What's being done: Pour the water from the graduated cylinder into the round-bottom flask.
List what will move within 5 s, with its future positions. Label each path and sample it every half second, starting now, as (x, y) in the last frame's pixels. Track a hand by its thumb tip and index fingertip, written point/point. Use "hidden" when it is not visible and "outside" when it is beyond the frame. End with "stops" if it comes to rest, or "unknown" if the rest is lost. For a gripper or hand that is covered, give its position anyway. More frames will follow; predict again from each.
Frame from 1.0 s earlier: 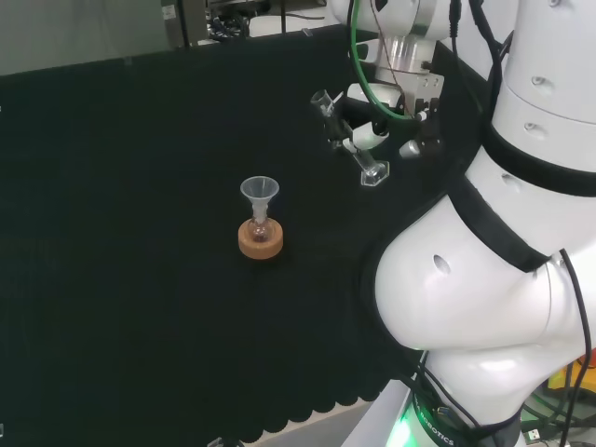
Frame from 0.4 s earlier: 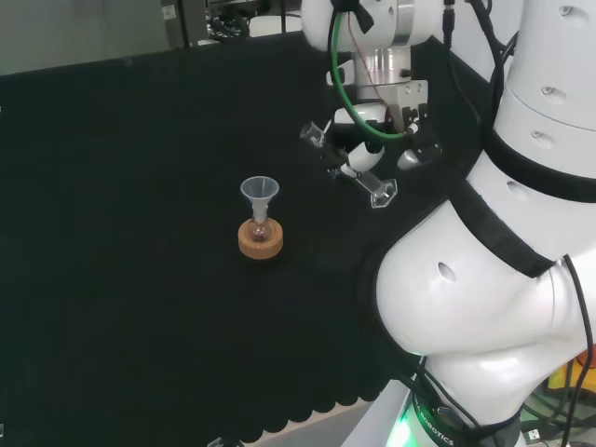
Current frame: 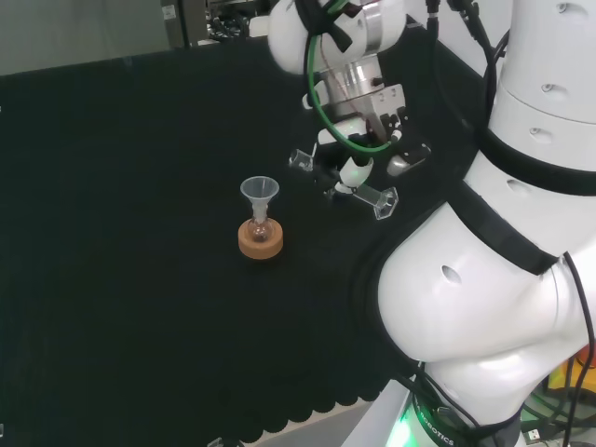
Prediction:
clear glass graduated cylinder: (341, 182) (333, 184) (328, 183) (328, 181) (329, 178) (329, 176) (329, 174) (328, 172) (328, 169) stops
five-fingered robot hand: (342, 188)/(320, 178) (334, 191)/(312, 182) (327, 189)/(305, 183) (327, 187)/(305, 181) (327, 186)/(305, 181) (327, 184)/(305, 181) (327, 182)/(305, 181) (326, 181)/(305, 180) stops

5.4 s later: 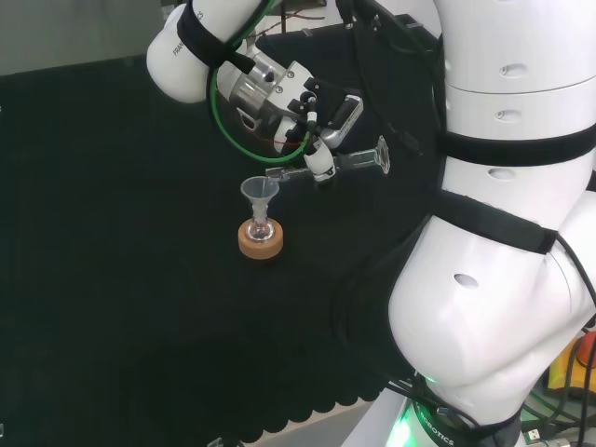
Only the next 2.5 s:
clear glass graduated cylinder: (327, 165) (323, 163) (320, 162) (321, 162) (318, 162) (314, 159)
five-fingered robot hand: (324, 176)/(304, 177) (320, 173)/(300, 176) (318, 172)/(297, 175) (318, 173)/(298, 175) (316, 172)/(296, 171) (311, 168)/(291, 162)

